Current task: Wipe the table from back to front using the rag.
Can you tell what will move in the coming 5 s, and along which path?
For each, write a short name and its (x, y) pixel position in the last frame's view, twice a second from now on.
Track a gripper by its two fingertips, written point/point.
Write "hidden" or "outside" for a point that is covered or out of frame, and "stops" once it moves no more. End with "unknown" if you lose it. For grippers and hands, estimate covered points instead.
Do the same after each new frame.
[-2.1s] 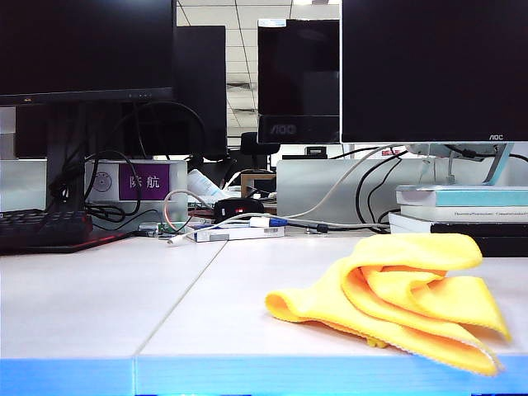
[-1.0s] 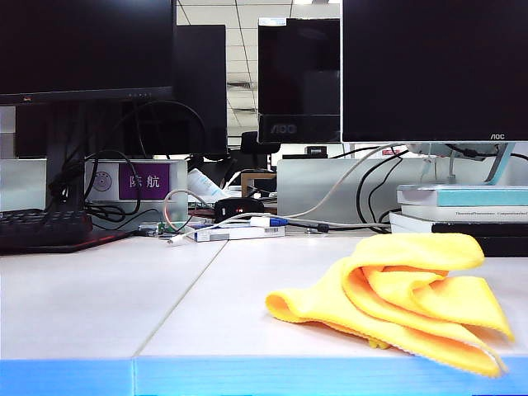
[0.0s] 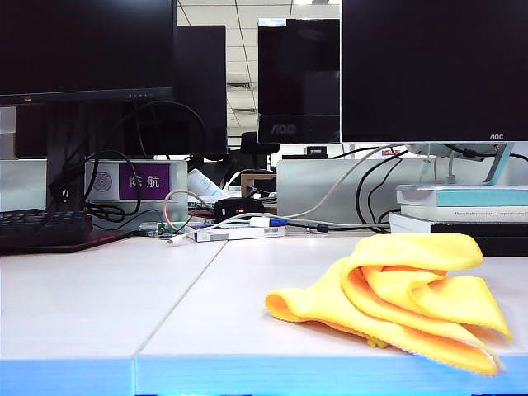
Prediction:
yellow rag: (400, 295) (400, 295) (400, 295) (400, 295) (400, 297) (393, 297) (375, 294) (377, 297) (392, 314) (396, 314) (372, 301)
robot's right gripper: outside outside (463, 6)/(466, 7) (360, 170)/(401, 176) (339, 230)/(381, 231) (346, 281)/(374, 279) (356, 291)/(361, 291) (354, 295)/(360, 295) (364, 309)/(370, 308) (368, 301)/(374, 300) (353, 296)/(358, 295)

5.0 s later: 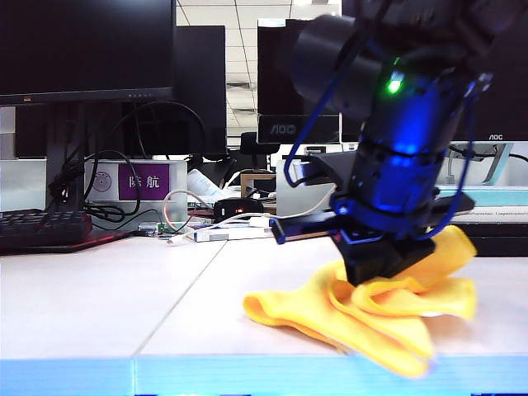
yellow rag: (371, 300) (354, 284) (370, 276) (370, 271) (358, 263) (345, 255) (338, 249) (344, 245) (344, 243) (338, 241) (336, 240)
robot's right gripper: (353, 296)/(358, 295) (345, 286)/(350, 285) (366, 273)/(371, 273) (358, 272)/(362, 272) (347, 266)/(351, 265) (339, 257)/(342, 257) (327, 252)/(330, 251) (342, 246)/(345, 246) (336, 244)/(339, 244) (331, 243)/(334, 243) (328, 241)/(331, 241)

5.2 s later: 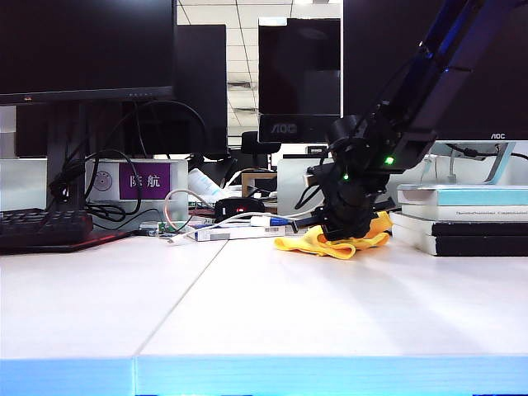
yellow rag: (336, 239) (330, 237) (325, 234) (321, 233) (319, 233) (319, 233) (314, 233) (307, 229) (305, 224) (297, 221) (286, 210)
robot's right gripper: (328, 240)/(331, 239) (324, 239)/(326, 238) (320, 236)/(322, 236) (313, 234)/(316, 233) (312, 234)/(314, 233) (303, 236)/(327, 228) (294, 238)/(319, 228) (294, 228)/(296, 227) (283, 196)/(298, 190) (274, 158)/(275, 158) (255, 150)/(267, 148)

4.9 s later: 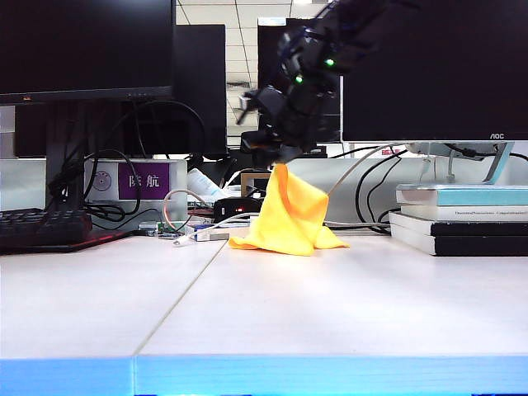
yellow rag: (289, 217) (279, 190) (281, 204) (280, 234) stops
robot's right gripper: (259, 166)/(274, 161) (252, 94)/(271, 93) (246, 72)/(266, 74) outside outside outside outside outside outside outside outside

